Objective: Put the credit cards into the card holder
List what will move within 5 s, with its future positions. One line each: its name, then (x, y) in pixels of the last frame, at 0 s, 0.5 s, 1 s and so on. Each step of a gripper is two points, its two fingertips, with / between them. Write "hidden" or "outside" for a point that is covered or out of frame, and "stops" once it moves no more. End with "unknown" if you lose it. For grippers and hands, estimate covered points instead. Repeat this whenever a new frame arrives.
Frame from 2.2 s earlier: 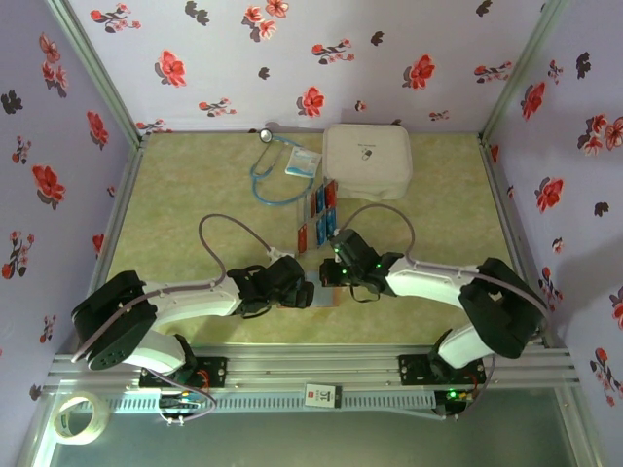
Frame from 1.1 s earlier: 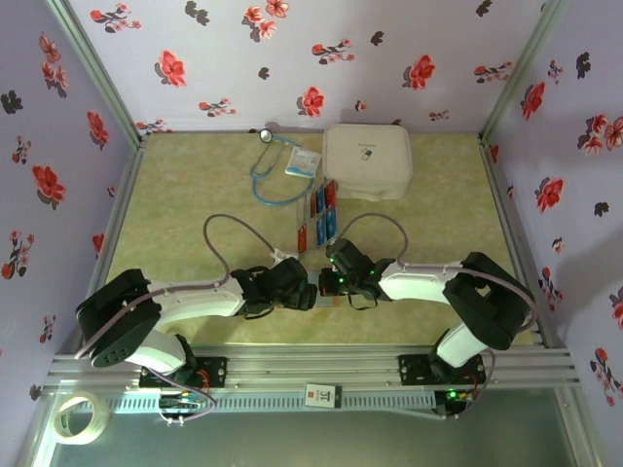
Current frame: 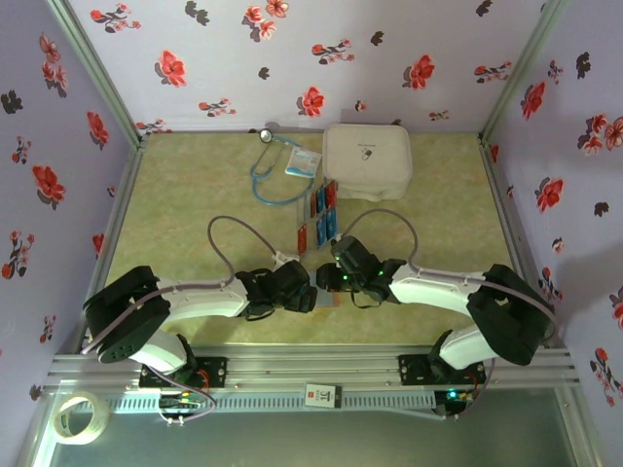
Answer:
robot's left gripper: (277, 288)/(309, 294) (276, 288)/(309, 294) (276, 288)/(309, 294) (270, 283)/(304, 288) (234, 271)/(268, 267) (230, 278)/(263, 274) (235, 282)/(269, 279) (239, 281)/(272, 278) stops
robot's right gripper: (320, 277)/(328, 277) (321, 282)/(329, 283) (318, 281)/(326, 282) (314, 280)/(321, 280) (284, 283)/(297, 283) (279, 276)/(293, 275) (303, 229)/(314, 228) (305, 232)/(314, 229) (318, 229)/(327, 225) stops

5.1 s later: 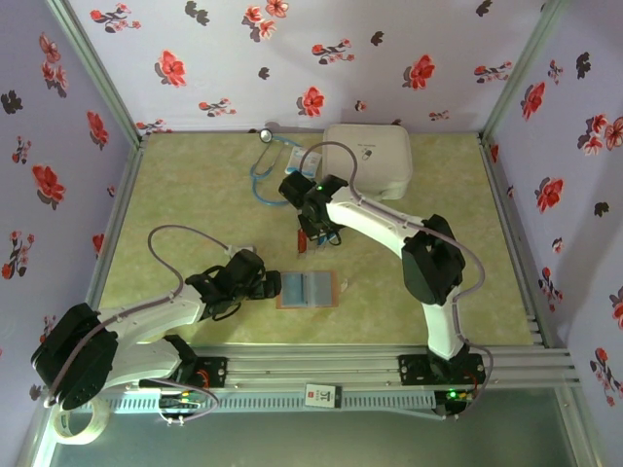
blue credit card: (321, 231) hidden hidden hidden hidden (326, 235) (327, 260) (327, 284) (322, 282) (317, 281) (313, 280)
robot's left gripper: (241, 281)/(274, 279) (241, 282)/(274, 279) (241, 282)/(274, 279) (243, 283)/(275, 280) (243, 283)/(275, 281) (243, 278)/(276, 278) (247, 283)/(281, 286) (251, 282)/(285, 287) (256, 282)/(289, 288) (252, 285)/(286, 291) (251, 286)/(285, 292)
robot's right gripper: (323, 230)/(327, 228) (318, 228)/(322, 227) (318, 229)/(322, 228) (319, 227)/(323, 226) (321, 226)/(321, 226) (329, 223)/(329, 223) (334, 276)/(334, 276) (332, 284)/(332, 284) (328, 280)/(328, 280) (321, 280)/(321, 280) (317, 280)/(317, 280)

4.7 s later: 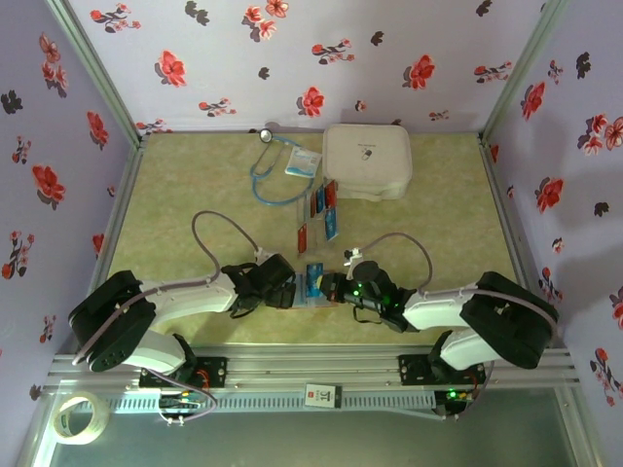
blue credit card: (314, 280) (311, 281) (309, 281) (308, 282) (308, 283) (307, 286) (305, 287) stops
robot's right gripper: (320, 280)/(320, 280) (315, 280)/(315, 280) (314, 281)/(314, 281) (312, 282)/(312, 282) (313, 285)/(313, 285) (312, 286)/(312, 286) (310, 287)/(310, 287) (311, 289)/(311, 289) (310, 290)/(310, 290) (301, 287)/(306, 289) (296, 282)/(310, 284)

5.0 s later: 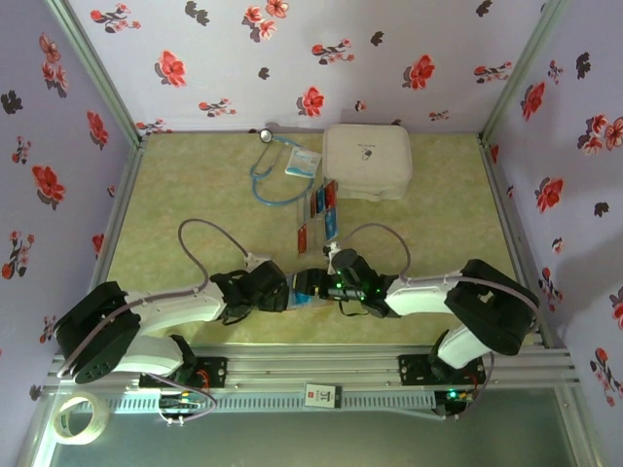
blue credit card: (302, 289) (302, 289) (303, 289) (304, 289) (302, 289) (296, 290) (289, 291) stops
robot's left gripper: (246, 290)/(280, 293) (241, 283)/(275, 283) (229, 286)/(263, 285) stops
robot's right gripper: (296, 282)/(310, 284) (306, 282)/(323, 282) (319, 277)/(319, 277) (318, 283)/(318, 283) (316, 284)/(316, 284) (308, 285)/(308, 285) (299, 286)/(299, 286) stops

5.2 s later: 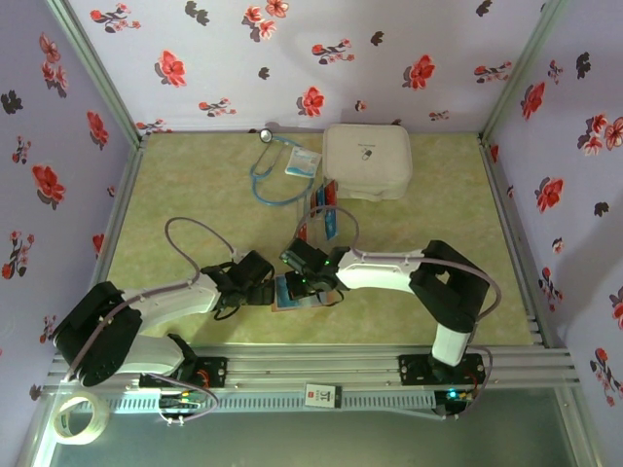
robot's left gripper: (231, 289)/(266, 290) (229, 285)/(264, 285) (237, 287)/(271, 289) (237, 291)/(271, 293) (239, 290)/(273, 293) (240, 290)/(274, 293) (240, 290)/(274, 293) (224, 290)/(258, 289) (219, 292)/(254, 289) (231, 287)/(266, 288) (242, 287)/(276, 290)
robot's right gripper: (296, 287)/(296, 287) (313, 274)/(326, 272) (316, 285)/(331, 284) (313, 286)/(328, 286) (313, 289)/(328, 289) (310, 289)/(326, 289) (299, 290)/(314, 290) (279, 289)/(295, 287) (274, 292)/(290, 291) (302, 250)/(320, 248) (308, 232)/(326, 229)

